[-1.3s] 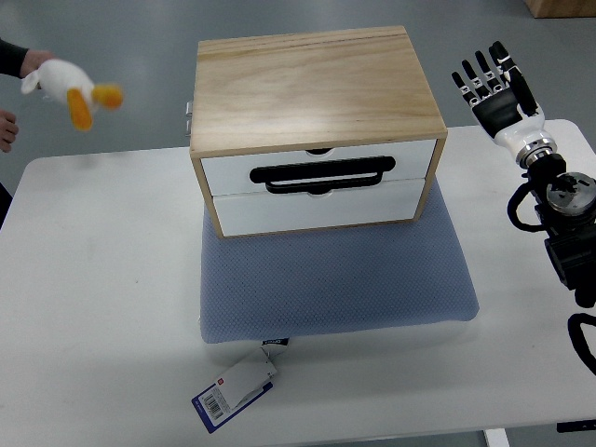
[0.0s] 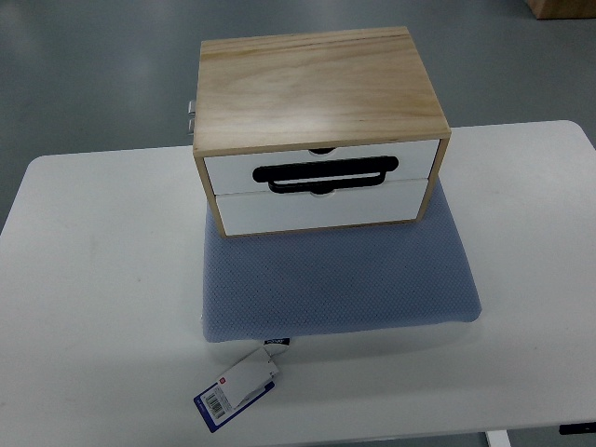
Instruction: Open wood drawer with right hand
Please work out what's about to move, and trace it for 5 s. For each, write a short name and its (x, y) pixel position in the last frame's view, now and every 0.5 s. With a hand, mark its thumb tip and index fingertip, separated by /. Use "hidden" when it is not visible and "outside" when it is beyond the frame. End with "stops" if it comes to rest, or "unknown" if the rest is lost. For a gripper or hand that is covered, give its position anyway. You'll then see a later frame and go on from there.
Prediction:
white-front wooden drawer with black handle: (319, 168) (319, 168) (319, 168) (319, 168) (319, 168) (320, 171) (320, 179) (322, 188) (324, 196) (327, 205) (327, 207)
black and white robot hand: outside (328, 115)/(324, 47) (315, 205)/(313, 153) (317, 213)/(314, 164) (329, 218)/(326, 169) (339, 228)/(336, 181) (350, 242)/(342, 200) (352, 259)/(339, 219) (360, 272)/(344, 234) (364, 294)/(343, 252) outside

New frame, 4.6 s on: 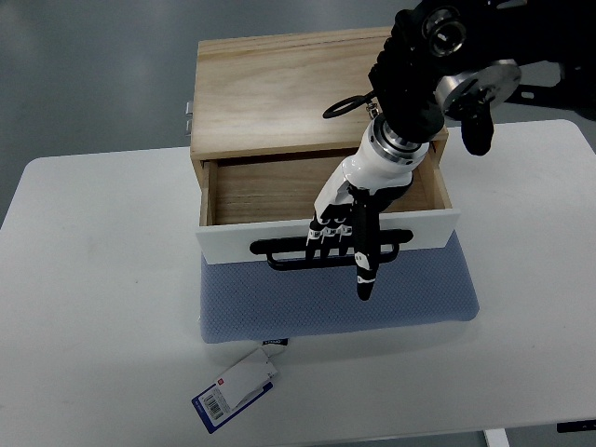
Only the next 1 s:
robot's right hand: (340, 281) (327, 245) outside

